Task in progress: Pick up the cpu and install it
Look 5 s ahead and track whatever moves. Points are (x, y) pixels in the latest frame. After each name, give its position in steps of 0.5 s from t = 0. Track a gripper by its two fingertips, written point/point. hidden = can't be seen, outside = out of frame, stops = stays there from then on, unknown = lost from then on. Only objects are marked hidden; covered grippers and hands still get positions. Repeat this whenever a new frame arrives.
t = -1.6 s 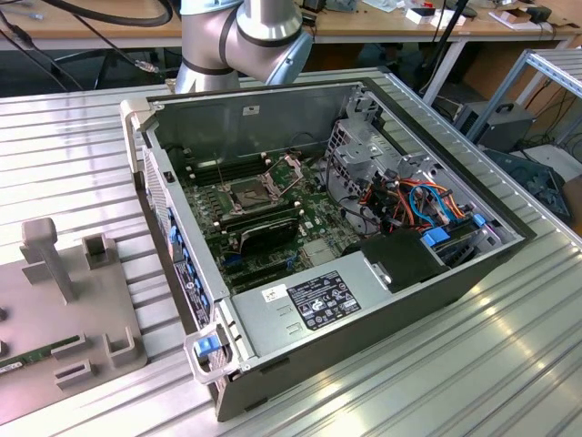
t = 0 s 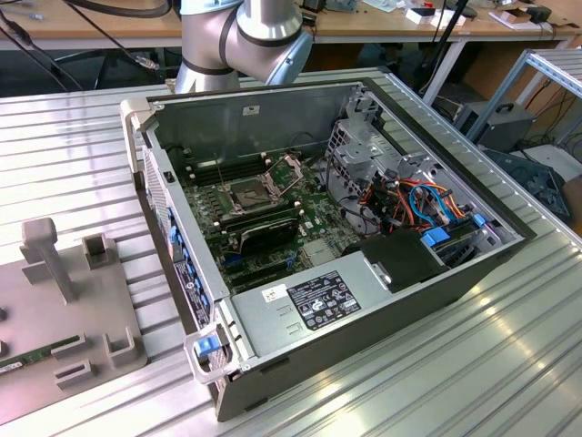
gripper: outside outside outside outside outside outside outside outside (3, 231)/outside (16, 228)/outside (31, 224)/outside

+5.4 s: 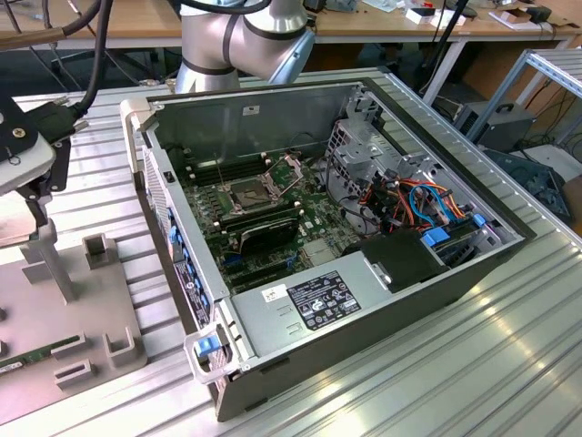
silver square CPU: (7, 227) (12, 225) (16, 224) (18, 224) (20, 223) (21, 223) (23, 222) (27, 221) (28, 221) stops
gripper: (39, 222)/outside (47, 221)/outside (50, 220)/outside (52, 220)/outside (54, 219)/outside (55, 219)/outside (55, 219)/outside (59, 218)/(3, 230) (60, 218)/(4, 230) stops

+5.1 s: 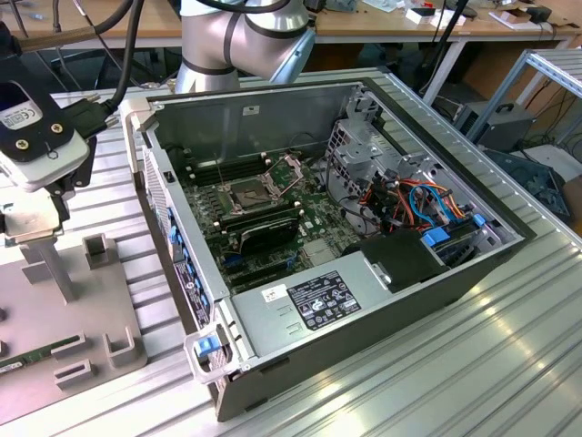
silver square CPU: (32, 220) (33, 220) (35, 219) (39, 219) (43, 218) (43, 217) (43, 216) (43, 216) (43, 215) (47, 214) (52, 213)
gripper: (63, 217)/(7, 229) (64, 217)/(9, 229) (65, 217)/(10, 228) (68, 216)/(13, 228) (73, 215)/(19, 226) stops

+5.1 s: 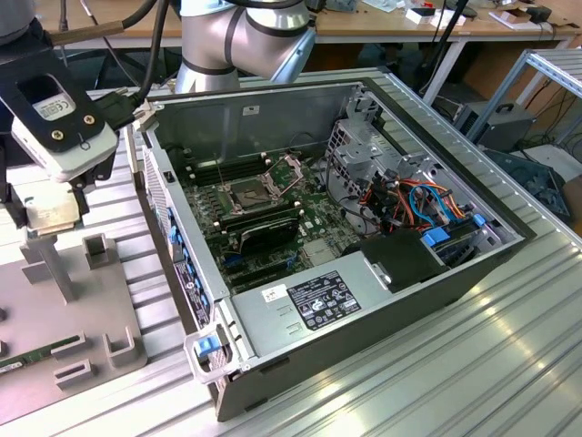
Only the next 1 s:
gripper: (78, 211)/(24, 223) (88, 209)/(35, 220) (90, 209)/(38, 220)

